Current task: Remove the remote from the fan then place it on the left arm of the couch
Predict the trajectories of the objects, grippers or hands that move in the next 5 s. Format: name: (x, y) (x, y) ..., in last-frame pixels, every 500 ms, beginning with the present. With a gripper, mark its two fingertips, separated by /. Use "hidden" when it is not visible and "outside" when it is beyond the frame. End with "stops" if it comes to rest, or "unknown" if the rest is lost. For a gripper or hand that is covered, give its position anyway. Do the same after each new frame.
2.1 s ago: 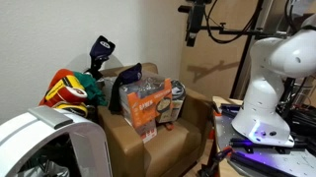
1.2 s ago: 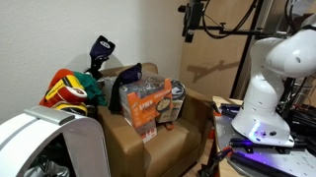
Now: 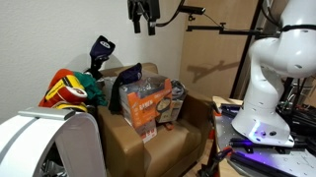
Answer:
gripper: (138, 33)/(151, 35) (136, 33)/(148, 35) (103, 42)/(109, 48) (84, 52)/(86, 58) (70, 60)/(71, 68) (51, 75)/(52, 85) (48, 74)/(44, 84) (18, 95)/outside outside outside outside

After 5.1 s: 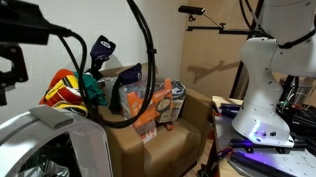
silver remote control: (51, 117) (51, 118) (51, 118) (51, 119) (50, 121) (48, 122) (45, 123) (43, 124) (40, 126) (37, 128) (34, 129)
gripper: outside (7, 95)/outside (3, 99)/outside outside (41, 105)/outside (80, 90)/(11, 89) (74, 86)/(16, 86) (35, 109)/outside (15, 132)/outside (26, 135)/outside (38, 130)/outside

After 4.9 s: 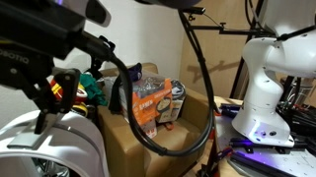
silver remote control: (35, 129) (29, 130) (27, 130) (35, 129) (36, 129) (38, 128) (40, 126) (43, 125) (45, 123) (48, 121) (36, 117)
gripper: (37, 130)/outside (45, 134)/outside (30, 127)/outside (6, 109)/outside (21, 112)/outside (58, 118)/outside (73, 122)/(14, 108) (93, 121)/(38, 119) (89, 115)/(34, 119) (79, 115)/(33, 120) (53, 117)/(29, 119)

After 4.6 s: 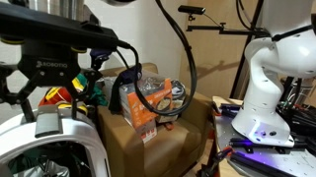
silver remote control: (48, 121) (33, 116) (18, 112) (4, 108) (7, 105) (22, 98) (85, 71) (132, 52) (144, 50) (152, 55) (132, 40)
gripper: (74, 116)/(32, 121) (52, 117)/(29, 119) (43, 115)/(17, 117) (21, 102)/outside (26, 95)/outside (39, 99)/(3, 96) (125, 64)/(103, 64) (129, 49)/(108, 48) (145, 48)/(131, 48) (152, 55)/(139, 54) (134, 42)/(123, 39)

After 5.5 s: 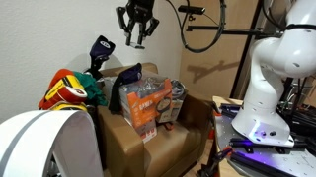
silver remote control: (137, 46) (146, 45) (153, 46) (151, 51) (144, 57) (138, 64) (132, 74) (127, 84) (127, 92) (127, 96) (125, 100)
gripper: (138, 48)/(129, 46) (146, 48)/(138, 47) (152, 49)/(145, 49) (153, 51)/(147, 52) (143, 59)/(138, 60) (140, 63)/(135, 64) (132, 75)/(127, 76) (125, 85)/(120, 85) (127, 93)/(121, 94) (129, 97)/(122, 98) (127, 99)/(121, 100)

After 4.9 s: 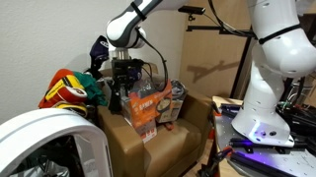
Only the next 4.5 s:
silver remote control: (125, 99) (122, 105) (112, 110) (111, 113) (119, 122) (129, 125) (130, 128) (126, 132) (122, 136) (126, 140)
gripper: (127, 99)/(121, 100) (125, 105)/(119, 107) (116, 111)/(109, 112) (114, 112)/(107, 112) (122, 121)/(115, 122) (134, 125)/(128, 127) (134, 128)/(128, 130) (128, 130)/(122, 133) (125, 133)/(119, 136) (128, 138)/(122, 141)

